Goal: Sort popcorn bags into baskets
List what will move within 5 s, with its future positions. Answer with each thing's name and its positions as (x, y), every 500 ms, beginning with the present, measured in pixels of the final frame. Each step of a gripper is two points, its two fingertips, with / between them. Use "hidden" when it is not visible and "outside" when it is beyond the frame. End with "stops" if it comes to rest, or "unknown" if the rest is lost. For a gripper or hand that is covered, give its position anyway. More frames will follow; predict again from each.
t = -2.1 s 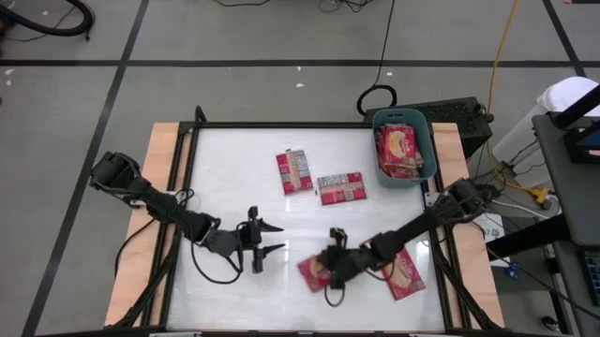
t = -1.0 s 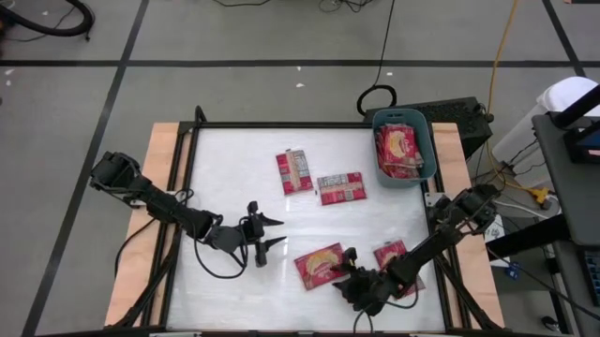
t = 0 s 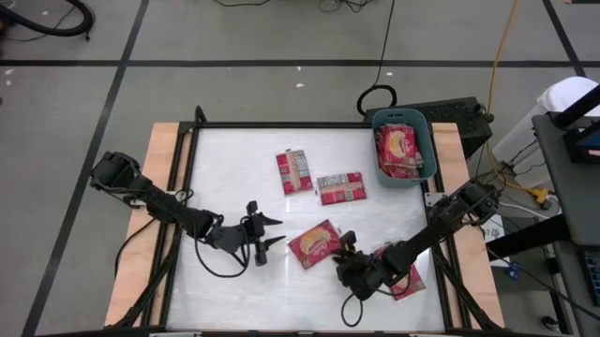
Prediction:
red popcorn bag: (315, 243) (316, 242) (316, 241) (315, 247) (313, 256) (310, 256) (307, 243) (304, 222) (308, 204) (313, 191) (316, 187)
robot's left gripper: (283, 222)/(286, 236) (305, 221)/(308, 233) (305, 223)/(308, 235) (299, 223)/(302, 236) (301, 239)/(304, 250) (302, 249)/(301, 258) (302, 246)/(302, 247) (290, 219)/(290, 220) (299, 201)/(299, 203) (307, 192)/(307, 193) (311, 188)/(311, 189)
robot's right gripper: (332, 257)/(331, 252) (329, 252)/(327, 242) (326, 242)/(326, 242) (325, 245)/(325, 245) (327, 256)/(327, 256) (323, 253)/(322, 253) (322, 248)/(321, 246) (327, 236)/(330, 223) (334, 215)/(336, 206) (332, 199)/(334, 191) (328, 197)/(329, 192)

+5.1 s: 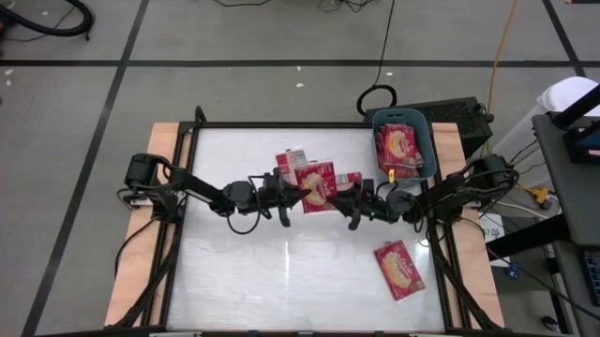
red popcorn bag: (317, 187) (347, 164) (377, 140) (397, 133) (403, 137) (403, 142) (401, 148) (402, 148) (407, 148) stops
robot's left gripper: (311, 188)/(311, 189) (308, 192)/(311, 204) (303, 206)/(306, 220) (303, 212)/(305, 222) (303, 216)/(305, 226) (303, 215)/(305, 225) (304, 215)/(306, 224) (300, 206)/(302, 215) (293, 190)/(298, 201) (298, 187)/(303, 201) (293, 178)/(298, 195)
robot's right gripper: (326, 198)/(327, 195) (333, 186)/(333, 186) (382, 148)/(382, 147) (406, 140)/(406, 140) (408, 143)/(408, 143) (415, 147)/(417, 147) (417, 142)/(425, 141) (382, 142)/(388, 138) (359, 175)/(363, 169) (345, 199)/(348, 190) (340, 208)/(343, 199)

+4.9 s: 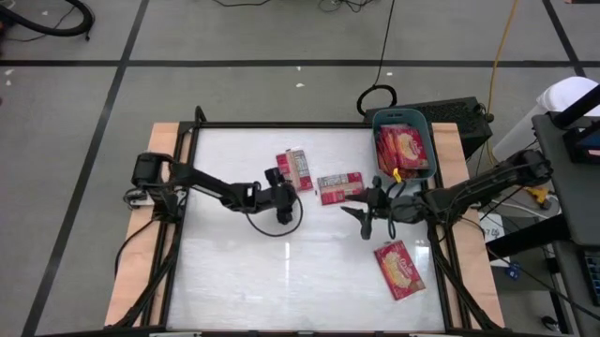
red popcorn bag: (294, 172) (295, 175) (295, 178) (296, 183) (298, 194) (301, 207) (303, 209) (306, 211) (311, 207) (316, 203) (317, 203)
robot's left gripper: (292, 181)/(296, 196) (300, 179)/(304, 193) (300, 187)/(301, 188) (303, 190)/(303, 190) (303, 200)/(303, 200) (304, 215)/(304, 215) (306, 215)/(306, 217) (286, 192)/(289, 202) (277, 199)/(281, 208) (276, 200)/(279, 213) (292, 202)/(293, 220)
robot's right gripper: (341, 207)/(344, 198) (340, 209)/(343, 199) (339, 213)/(342, 204) (333, 217)/(336, 207) (312, 221)/(316, 208) (308, 220)/(311, 206) (306, 214)/(306, 212) (312, 211)/(313, 209) (320, 207)/(320, 206) (323, 201)/(323, 200) (327, 206)/(327, 204)

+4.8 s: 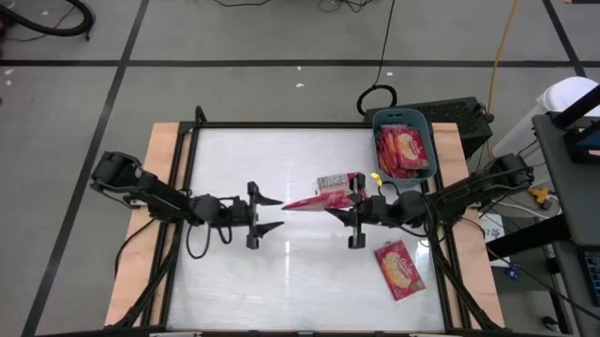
red popcorn bag: (318, 202) (316, 205) (317, 198) (308, 201) (297, 212) (294, 214) (293, 213) (331, 179) (369, 147) (399, 131) (413, 138)
robot's left gripper: (283, 203)/(284, 222) (305, 203)/(304, 219) (309, 211)/(309, 212) (291, 206)/(291, 207) (274, 217)/(274, 218) (271, 218)/(271, 219) (274, 206)/(275, 211) (275, 193)/(280, 207) (283, 200)/(286, 212) stops
robot's right gripper: (326, 205)/(326, 203) (324, 207)/(324, 205) (322, 201)/(323, 197) (329, 212)/(334, 200) (305, 213)/(310, 199) (300, 216)/(302, 207) (307, 215)/(307, 215) (346, 189)/(346, 189) (387, 153)/(387, 153) (415, 141)/(415, 140) (424, 147)/(424, 147)

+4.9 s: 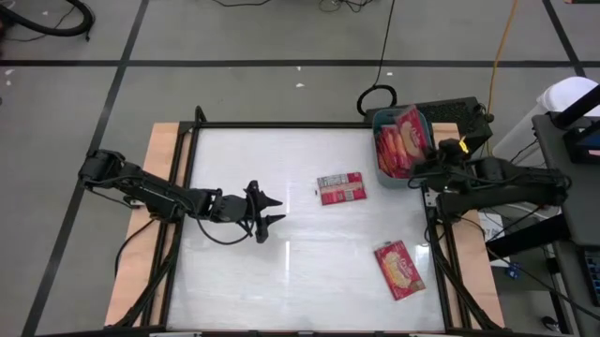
red popcorn bag: (413, 137) (412, 144) (408, 151) stops
red popcorn bag: (341, 188) (341, 188) (341, 188) (341, 188) (341, 188) (341, 188) (341, 189) (335, 198) (327, 211) stops
robot's left gripper: (283, 204)/(286, 216) (283, 204)/(286, 215) (283, 205)/(285, 217) (283, 206)/(285, 218) (289, 207)/(292, 219) (297, 208)/(300, 220) (297, 207)/(300, 218) (297, 208)/(300, 219) (296, 222)/(296, 236) (298, 212)/(295, 222) (303, 208)/(299, 217)
robot's right gripper: (423, 146)/(423, 146) (421, 153)/(421, 153) (421, 151)/(427, 151) (385, 155)/(393, 152) (335, 194)/(339, 186) (323, 192)/(326, 188) (330, 188)/(330, 188) (323, 206)/(323, 206) (312, 228)/(312, 228) (315, 239)/(315, 239) (320, 233)/(320, 233)

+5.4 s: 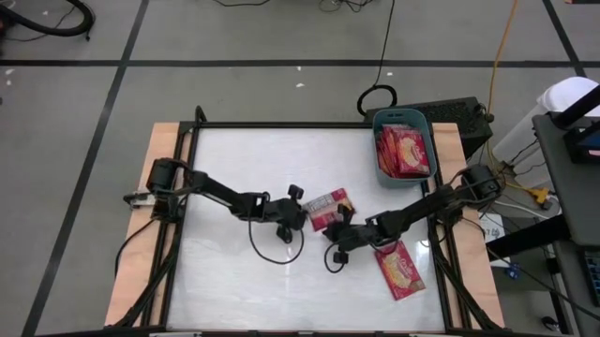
robot's left gripper: (305, 213)/(304, 214) (309, 216)/(309, 216) (314, 212)/(314, 212) (314, 202)/(314, 202) (313, 199)/(313, 199) (313, 202)/(313, 202) (312, 199)/(312, 199) (311, 190)/(311, 190) stops
robot's right gripper: (322, 233)/(322, 233) (331, 231)/(331, 231) (341, 227)/(341, 227) (341, 228)/(341, 228) (340, 229)/(340, 229) (340, 230)/(340, 228) (344, 226)/(344, 226) (341, 227)/(342, 226) (338, 222)/(338, 221) (339, 216)/(339, 214) (337, 219)/(341, 205)

